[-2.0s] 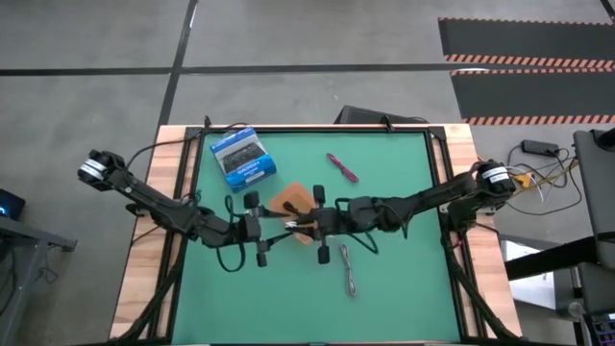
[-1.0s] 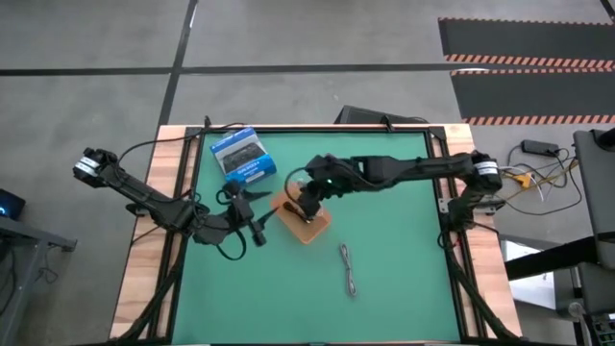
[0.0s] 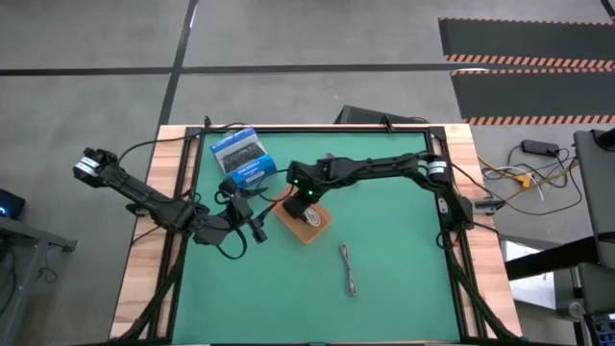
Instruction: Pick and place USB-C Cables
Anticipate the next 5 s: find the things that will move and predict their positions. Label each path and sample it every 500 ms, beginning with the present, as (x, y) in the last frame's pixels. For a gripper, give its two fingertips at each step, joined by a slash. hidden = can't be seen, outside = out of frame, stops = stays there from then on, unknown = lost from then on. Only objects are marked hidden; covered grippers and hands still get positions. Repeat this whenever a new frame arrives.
robot's right gripper: (297, 203)/(298, 203) (297, 204)/(298, 203) (298, 203)/(298, 203) (297, 204)/(298, 203) (296, 204)/(299, 202) (295, 205)/(300, 200) (297, 202)/(301, 197) (304, 208)/(307, 202) (304, 208)/(307, 202) (311, 200)/(313, 193) (323, 178)/(326, 172)

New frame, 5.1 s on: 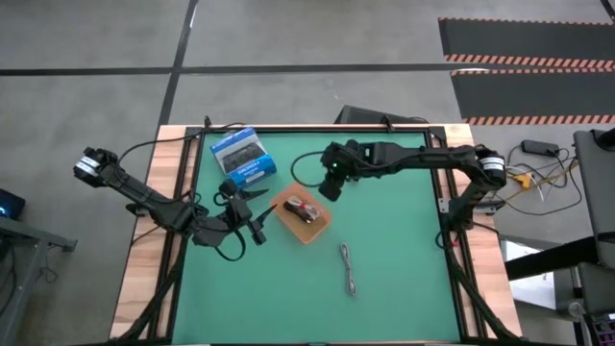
pink bundled cable: (343, 167) (343, 167) (343, 167) (343, 167) (343, 168) (342, 168) (343, 169) (337, 174) (329, 181) (321, 187) (307, 201)
robot's right gripper: (326, 175)/(330, 168) (340, 163)/(346, 158) (341, 165)/(346, 161) (339, 168)/(345, 164) (340, 170)/(345, 166) (342, 170)/(343, 169) (342, 169)/(342, 169) (344, 167)/(344, 167) (337, 175)/(337, 175) (319, 187)/(319, 187) (306, 201)/(306, 201)

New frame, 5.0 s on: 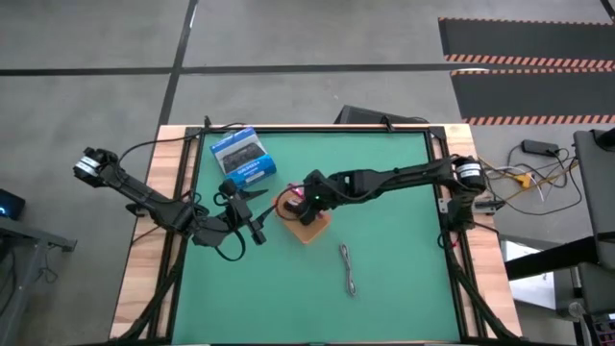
robot's right gripper: (306, 201)/(306, 201) (306, 203)/(307, 203) (307, 204)/(307, 204) (305, 206)/(305, 206) (305, 208)/(305, 208) (304, 209)/(306, 207) (304, 207)/(307, 204) (307, 212)/(309, 210) (320, 236)/(322, 234) (340, 254)/(344, 250) (344, 257)/(353, 250)

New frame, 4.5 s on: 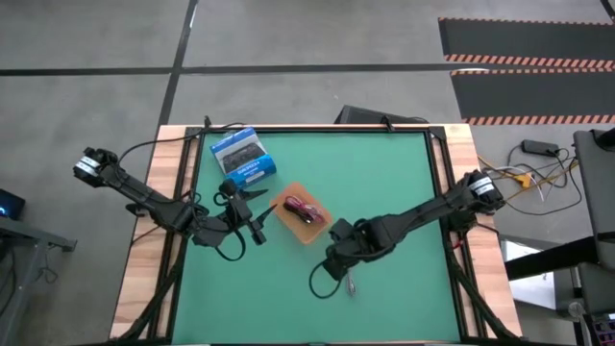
grey bundled cable: (348, 270) (348, 270) (348, 270) (348, 270) (348, 270) (350, 269) (353, 266) (361, 262) (366, 257) (355, 246) (344, 239)
robot's left gripper: (268, 190)/(276, 203) (268, 190)/(276, 203) (268, 190)/(276, 203) (268, 190)/(276, 203) (268, 190)/(276, 203) (268, 190)/(276, 203) (268, 190)/(276, 203) (269, 190)/(277, 202) (269, 190)/(277, 202) (272, 192)/(279, 204) (280, 200)/(286, 212)
robot's right gripper: (340, 254)/(344, 250) (344, 257)/(353, 250) (338, 262)/(347, 256) (342, 265)/(350, 259) (343, 266)/(351, 260) (346, 266)/(350, 263) (347, 266)/(348, 265) (355, 262)/(355, 261) (360, 256)/(360, 255) (352, 238)/(353, 237) (339, 235)/(339, 234)

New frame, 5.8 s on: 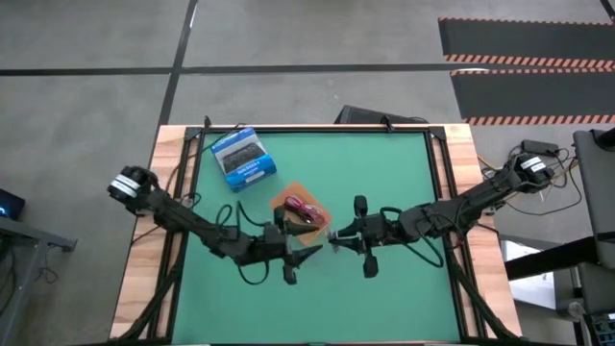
grey bundled cable: (333, 240) (334, 240) (334, 241) (333, 241) (317, 230) (304, 220) (300, 216) (303, 216) (306, 214) (308, 211) (309, 207)
robot's left gripper: (318, 228)/(321, 244) (335, 233)/(339, 249) (340, 241)/(341, 243) (340, 242)/(341, 243) (324, 230)/(324, 231) (299, 214)/(297, 215) (299, 203)/(297, 204) (300, 206)/(298, 207) (303, 206)/(301, 207) (304, 202)/(300, 205) (305, 202)/(300, 206)
robot's right gripper: (329, 239)/(329, 238) (329, 241)/(329, 239) (329, 241)/(329, 239) (332, 245)/(330, 233) (366, 230)/(364, 216) (369, 231)/(367, 217) (361, 237)/(360, 223) stops

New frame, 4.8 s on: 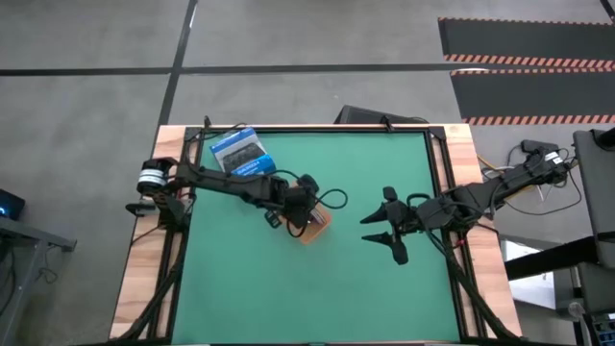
robot's left gripper: (304, 201)/(300, 205) (316, 217)/(313, 223) (305, 237)/(305, 237) (276, 222)/(276, 223) (256, 205)/(256, 206) (248, 198)/(248, 199) (242, 196)/(243, 196) (241, 194)/(241, 195) (245, 201)/(245, 201) stops
robot's right gripper: (362, 237)/(361, 224) (358, 240)/(356, 226) (356, 221)/(355, 207) (357, 213)/(357, 200) (368, 209)/(368, 195) (383, 198)/(383, 185) (391, 194)/(391, 185) (397, 193)/(398, 187) (390, 200)/(390, 196) (386, 203)/(386, 200) (386, 204)/(386, 201)

